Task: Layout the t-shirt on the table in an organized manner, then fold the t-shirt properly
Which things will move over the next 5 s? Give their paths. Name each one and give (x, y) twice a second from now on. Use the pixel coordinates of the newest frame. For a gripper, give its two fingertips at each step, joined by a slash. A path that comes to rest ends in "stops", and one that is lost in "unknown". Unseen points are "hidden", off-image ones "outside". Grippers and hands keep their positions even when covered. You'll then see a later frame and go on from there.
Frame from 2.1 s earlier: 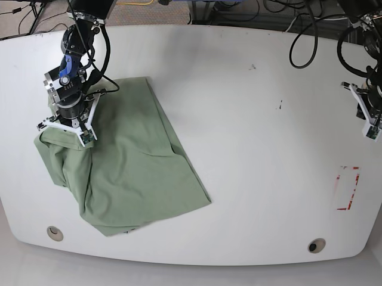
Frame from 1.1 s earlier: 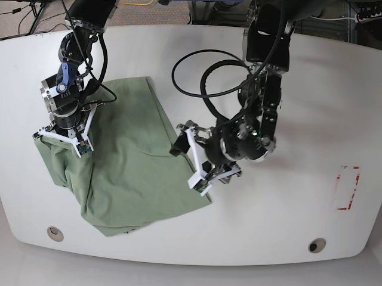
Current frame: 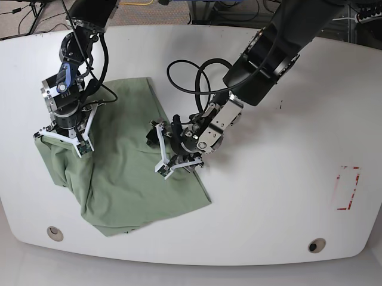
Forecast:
green t-shirt: (122, 161) (129, 156) (135, 152) (154, 149) (174, 146) (193, 143) (192, 139) stops
robot's left gripper: (171, 160)/(152, 145) (164, 153)/(163, 153) (189, 142)/(188, 142) (243, 136)/(243, 136) (293, 131)/(292, 131) (296, 126)/(295, 125) (292, 128)/(292, 128) (284, 149)/(269, 135) (289, 157)/(272, 141) (294, 107)/(277, 91) (268, 93)/(253, 76)
robot's right gripper: (74, 139)/(73, 140) (73, 144)/(72, 144) (71, 150)/(70, 151) (71, 150)/(69, 151) (68, 149)/(66, 149) (68, 128)/(66, 128) (69, 111)/(61, 113) (70, 111)/(62, 113) (73, 110)/(65, 112) (79, 110)/(71, 112) (79, 110)/(70, 112)

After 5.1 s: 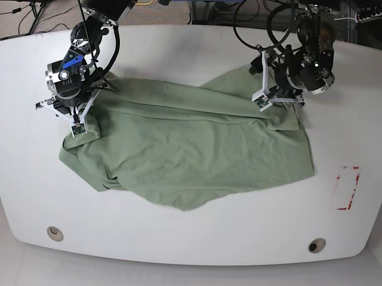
robot's left gripper: (264, 93)/(250, 75) (250, 88)/(239, 68) (248, 85)/(238, 64) (255, 88)/(245, 68) (254, 86)/(244, 66) (245, 83)/(243, 79) (258, 87)/(257, 84) (279, 100)/(278, 99) stops
robot's right gripper: (79, 110)/(70, 112) (79, 110)/(70, 112) (79, 110)/(70, 112) (79, 110)/(70, 112) (79, 110)/(70, 112) (79, 110)/(70, 112) (78, 115)/(70, 117) (73, 120)/(73, 120) (93, 113)/(69, 117) (114, 118)/(81, 123) (119, 126)/(97, 129)

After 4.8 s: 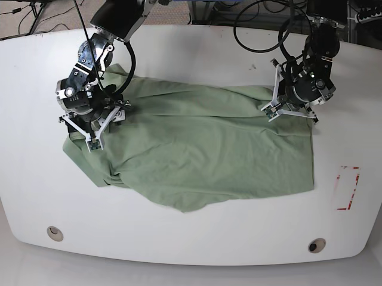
green t-shirt: (191, 142) (191, 142) (191, 142) (192, 144) (194, 153) (193, 178) (196, 215) (199, 252) (200, 267) (182, 232) (175, 198)
robot's left gripper: (280, 100)/(279, 99) (280, 100)/(279, 99) (284, 101)/(283, 99) (296, 108)/(294, 106) (305, 141)/(303, 139) (307, 216)/(305, 215) outside outside outside outside (304, 223)/(302, 222)
robot's right gripper: (116, 125)/(91, 129) (111, 128)/(95, 129) (95, 126)/(94, 127) (77, 128)/(76, 128) (68, 140)/(68, 140) (62, 197)/(61, 197) (44, 264)/(43, 265) outside outside (18, 272)/(18, 272) (21, 197)/(20, 198)

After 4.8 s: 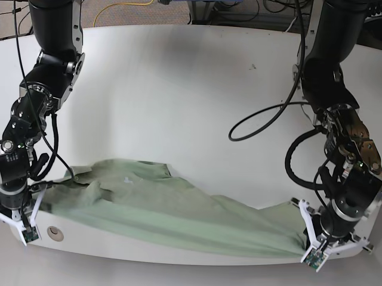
green t-shirt: (172, 211) (180, 178) (188, 145) (196, 117) (199, 111) (198, 98) (199, 99) (199, 108) (199, 113) (199, 117) (198, 117)
robot's left gripper: (311, 255)/(310, 254) (297, 170)/(295, 169) (297, 102)/(296, 100) (304, 67)/(303, 66) (312, 65)/(311, 64) (312, 41)/(311, 39) (316, 56)/(315, 54) (319, 78)/(318, 77) (321, 89)/(320, 88) (320, 100)/(319, 98) (325, 104)/(317, 94)
robot's right gripper: (15, 220)/(15, 220) (45, 159)/(44, 159) (62, 114)/(62, 114) (78, 83)/(78, 83) (79, 69)/(79, 69) (80, 49)/(79, 50) (78, 49)/(78, 49) (77, 72)/(77, 72) (78, 91)/(77, 92) (78, 94)/(77, 94) (83, 97)/(77, 98)

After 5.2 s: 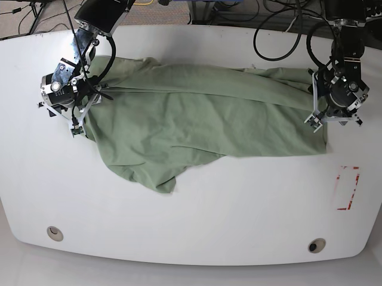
robot's left gripper: (329, 113)/(317, 101) (332, 128)/(319, 115) (339, 108)/(326, 96) (338, 99)/(325, 87) (335, 101)/(322, 89) (332, 94)/(319, 82) (329, 83)/(316, 72) (331, 84)/(318, 74) (332, 85)/(319, 75) (332, 87)/(318, 76) (332, 89)/(319, 79)
robot's right gripper: (90, 101)/(67, 105) (87, 100)/(57, 106) (94, 84)/(64, 88) (78, 71)/(50, 72) (62, 59)/(35, 60) (91, 59)/(63, 61) (90, 78)/(63, 79) (85, 99)/(59, 101) (81, 106)/(53, 112) (99, 69)/(71, 74) (105, 63)/(78, 67)

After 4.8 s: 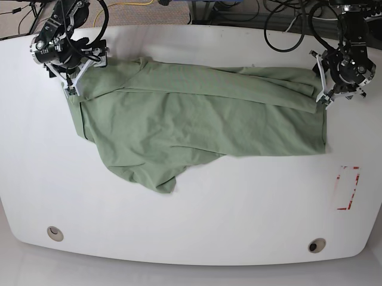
robot's left gripper: (332, 89)/(319, 79) (332, 89)/(319, 79) (332, 89)/(319, 79) (332, 89)/(319, 79) (332, 89)/(319, 79) (332, 89)/(319, 79) (332, 89)/(319, 79) (336, 89)/(323, 79) (340, 92)/(327, 81) (362, 103)/(347, 96) (359, 97)/(344, 92)
robot's right gripper: (103, 65)/(75, 69) (102, 63)/(83, 66) (90, 67)/(88, 67) (87, 75)/(86, 75) (85, 93)/(84, 94) (87, 104)/(86, 104) (92, 113)/(91, 113) (84, 108)/(72, 109) (81, 101)/(52, 106) (82, 87)/(55, 88) (89, 82)/(64, 81)

